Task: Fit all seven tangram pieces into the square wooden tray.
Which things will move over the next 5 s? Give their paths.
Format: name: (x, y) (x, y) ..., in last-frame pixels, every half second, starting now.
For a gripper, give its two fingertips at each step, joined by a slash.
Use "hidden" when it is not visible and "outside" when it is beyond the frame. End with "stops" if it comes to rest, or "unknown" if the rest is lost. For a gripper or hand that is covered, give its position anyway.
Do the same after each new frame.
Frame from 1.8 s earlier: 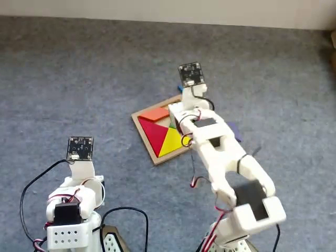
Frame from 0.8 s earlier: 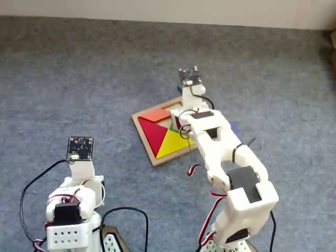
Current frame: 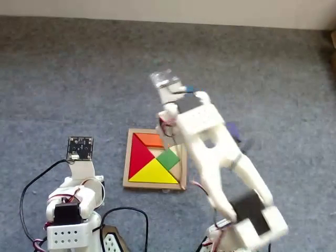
small blue triangle: (186, 92) (186, 92) (186, 92) hidden hidden hidden (186, 105) (185, 107) (185, 109) (184, 101) (172, 119)
right gripper: (170, 139)/(176, 137) (191, 118)/(197, 117) (184, 95)/(193, 94) (181, 93)/(194, 91) (184, 95)/(197, 93) (184, 98)/(198, 96) (183, 101)/(197, 99) (179, 105)/(192, 103) (180, 108)/(191, 106) (179, 101)/(190, 99) (167, 118)/(177, 115)

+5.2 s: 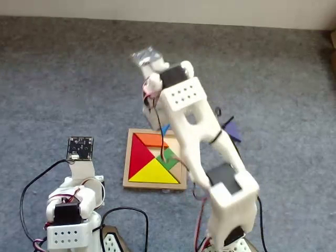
small blue triangle: (166, 129) (164, 148) (156, 150) (153, 150) hidden hidden hidden hidden (162, 146) (162, 146) hidden
right gripper: (162, 129)/(171, 125) (159, 147)/(169, 145) (152, 148)/(162, 148) (150, 148)/(160, 149) (152, 152)/(162, 151) (154, 156)/(163, 153) (151, 157)/(162, 153) (148, 154)/(160, 150) (147, 140)/(158, 138) (157, 138)/(167, 136) (152, 150)/(161, 148)

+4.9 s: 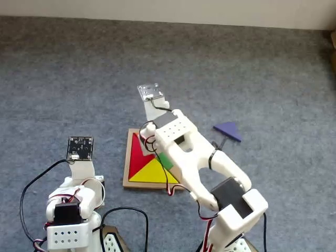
right gripper: (153, 149)/(161, 147) (151, 153)/(159, 150) (180, 146)/(189, 144) (209, 140)/(218, 139) (214, 139)/(227, 132) (218, 138)/(236, 126) (218, 136)/(235, 125) (216, 133)/(234, 123) (215, 132)/(233, 122) (217, 135)/(234, 125) (217, 135)/(232, 126)

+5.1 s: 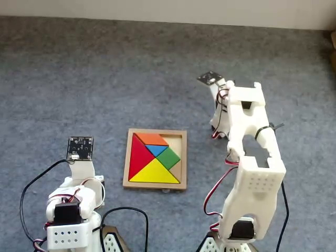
purple triangle: hidden (223, 131) (208, 135) (188, 139) (178, 142) (176, 145) (175, 143) stops
right gripper: (217, 135)/(232, 126) (217, 134)/(228, 126) (200, 136)/(211, 127) (180, 140)/(191, 132) (170, 144)/(181, 136) (168, 148)/(179, 139) (168, 144)/(180, 136) (168, 141)/(181, 133) (185, 154)/(197, 148) (204, 169)/(213, 166) (208, 169)/(216, 167)

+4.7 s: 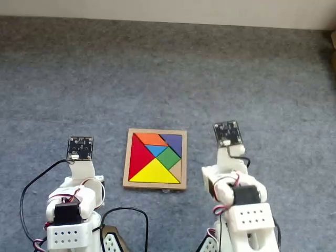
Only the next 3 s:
right gripper: (209, 174)/(217, 172) (208, 165)/(215, 164) (208, 176)/(215, 175) (208, 179)/(215, 178) stops

